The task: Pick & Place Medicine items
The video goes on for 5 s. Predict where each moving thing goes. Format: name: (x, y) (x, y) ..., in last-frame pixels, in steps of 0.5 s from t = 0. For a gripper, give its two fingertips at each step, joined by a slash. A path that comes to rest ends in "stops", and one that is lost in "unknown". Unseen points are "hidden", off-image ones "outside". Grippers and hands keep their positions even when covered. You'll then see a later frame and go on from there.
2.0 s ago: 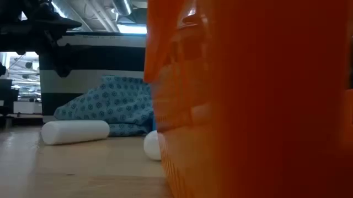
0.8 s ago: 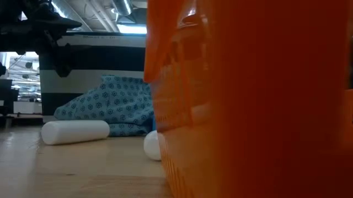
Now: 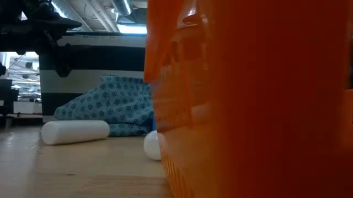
left gripper: (82, 24)/(90, 47) (82, 24)/(90, 47) (82, 24)/(90, 47) (87, 29)/(93, 50) (95, 36)/(97, 54) outside outside outside outside (55, 29)/(53, 28) (48, 37)/(45, 37)

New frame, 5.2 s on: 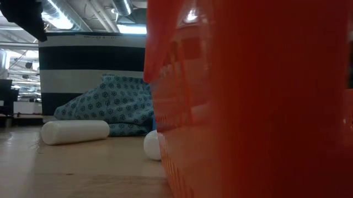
left gripper: (45, 41)/(42, 41) (47, 40)/(44, 41) (53, 32)/(50, 38) (67, 13)/(64, 28) (75, 1)/(73, 17) (76, 0)/(74, 12) (75, 0)/(73, 12) (73, 0)/(71, 13) (72, 0)/(70, 14) (74, 0)/(72, 12) (78, 0)/(77, 12)

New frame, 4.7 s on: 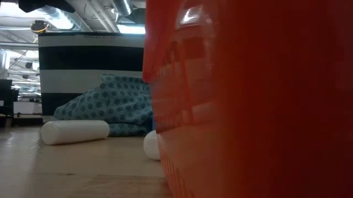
blue container: (162, 124) (162, 124) (162, 124) (162, 124) (160, 124) (153, 124) stops

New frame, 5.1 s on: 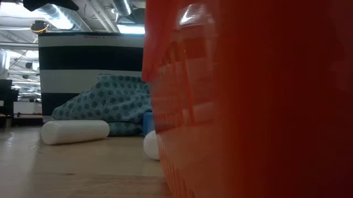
left gripper: (80, 0)/(79, 9) (80, 0)/(79, 9) (80, 0)/(79, 8) (81, 0)/(80, 8) (81, 0)/(80, 8) (82, 0)/(80, 8) (82, 0)/(81, 7) (84, 0)/(82, 4) (80, 3)/(77, 10) (76, 16)/(70, 29) (77, 45)/(65, 59)
right gripper: outside (104, 2)/(110, 3) outside outside outside (102, 33)/(117, 25) (101, 31)/(116, 24) outside outside outside outside

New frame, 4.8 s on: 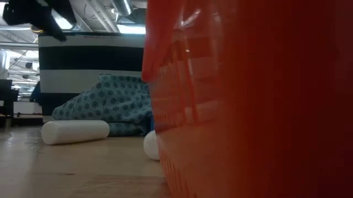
white cylindrical bottle: (75, 132) (75, 132) (74, 126) (67, 97) (62, 79) hidden hidden hidden hidden hidden hidden
left gripper: (74, 24)/(65, 40) (81, 77)/(64, 87) (83, 116)/(62, 120) (65, 97)/(54, 97) (54, 85)/(49, 83) outside outside outside outside outside outside

